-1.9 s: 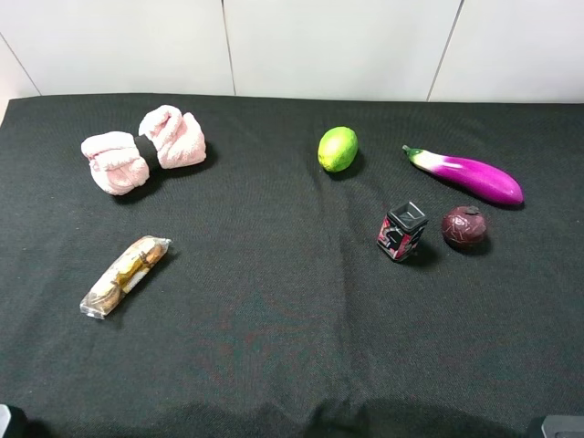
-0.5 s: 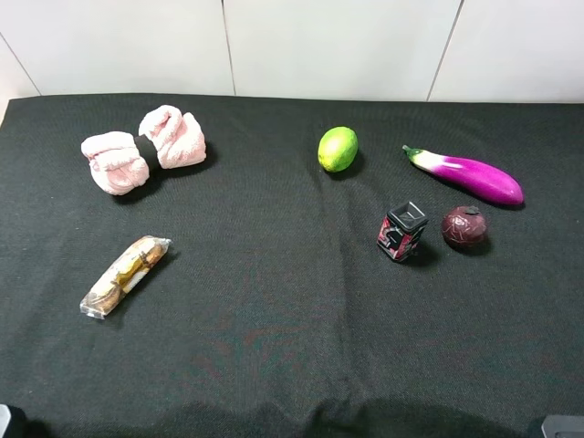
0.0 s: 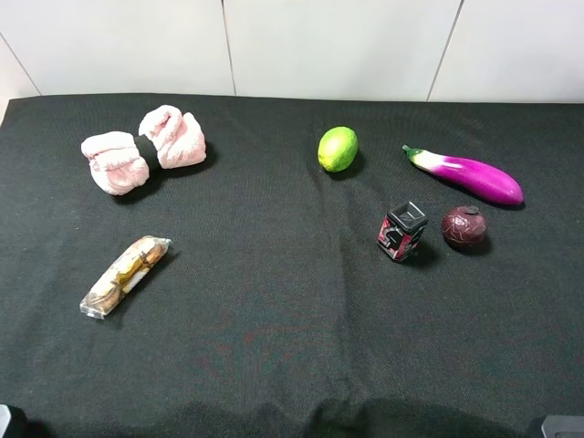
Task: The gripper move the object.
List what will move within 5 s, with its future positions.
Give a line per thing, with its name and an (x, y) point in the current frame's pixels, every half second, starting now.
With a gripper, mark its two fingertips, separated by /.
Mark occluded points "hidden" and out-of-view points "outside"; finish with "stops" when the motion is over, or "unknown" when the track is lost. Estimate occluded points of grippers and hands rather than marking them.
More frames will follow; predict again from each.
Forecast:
purple eggplant: (468, 176) (468, 176) (468, 176) (468, 176) (468, 176) (468, 176) (469, 176) (469, 175) (470, 175) (477, 170) (484, 160)
black robot gripper: outside outside (558, 127)/(562, 125) (525, 116)/(529, 115) (492, 142)/(497, 140) (471, 166)/(481, 160) (465, 181)/(483, 164) (458, 195)/(485, 169) (457, 199)/(486, 174) (467, 194)/(490, 176) (472, 185)/(498, 167)

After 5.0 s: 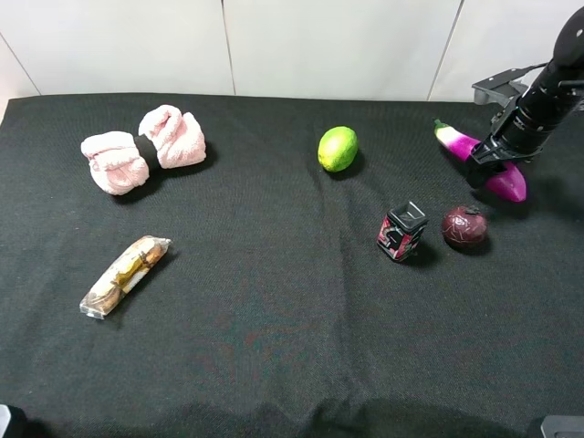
purple eggplant: (484, 162) (484, 148) (485, 135) (449, 131) (406, 143) (361, 155) (307, 173) (252, 190) (222, 205) (212, 217) (202, 229)
black robot gripper: (473, 186)/(498, 168) (468, 173)/(501, 153) (464, 159)/(503, 139) (426, 155)/(470, 136) (379, 165)/(428, 149) (332, 175)/(385, 163) (275, 191)/(328, 183) (218, 207)/(272, 203) (189, 221)/(241, 220) (181, 235)/(230, 235) (173, 248)/(219, 250)

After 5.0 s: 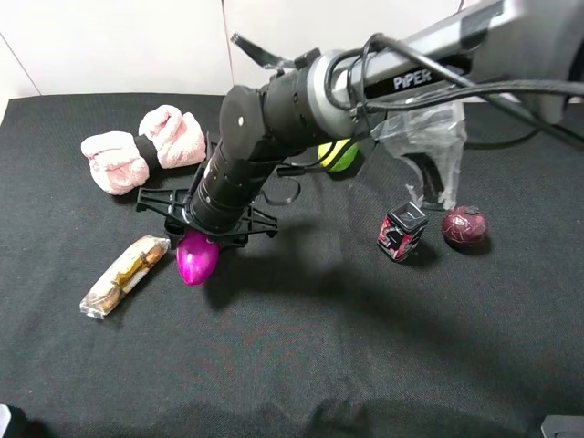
purple eggplant: (202, 229) (199, 241) (196, 252) (195, 257) (194, 262) stops
black robot gripper: (173, 248)/(219, 250) (171, 263)/(216, 264) (167, 275)/(215, 275) (158, 275)/(218, 277) (148, 276)/(221, 280) (154, 269)/(231, 267) (163, 260)/(242, 252) (208, 216)/(286, 205) (260, 165)/(337, 153) (319, 123)/(395, 107) (394, 94)/(471, 68)

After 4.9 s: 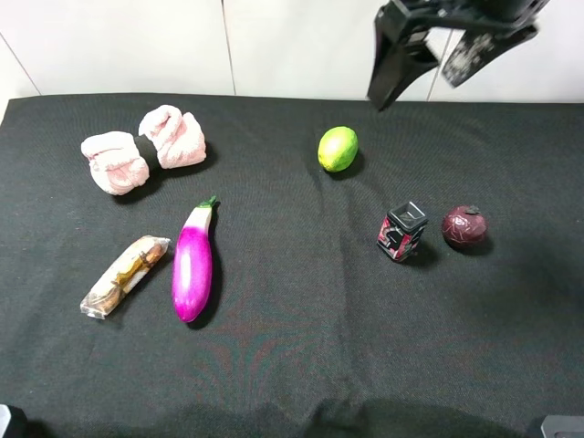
black robot gripper: (379, 109)/(453, 86) (439, 52)/(527, 16) outside outside outside outside outside outside outside outside outside

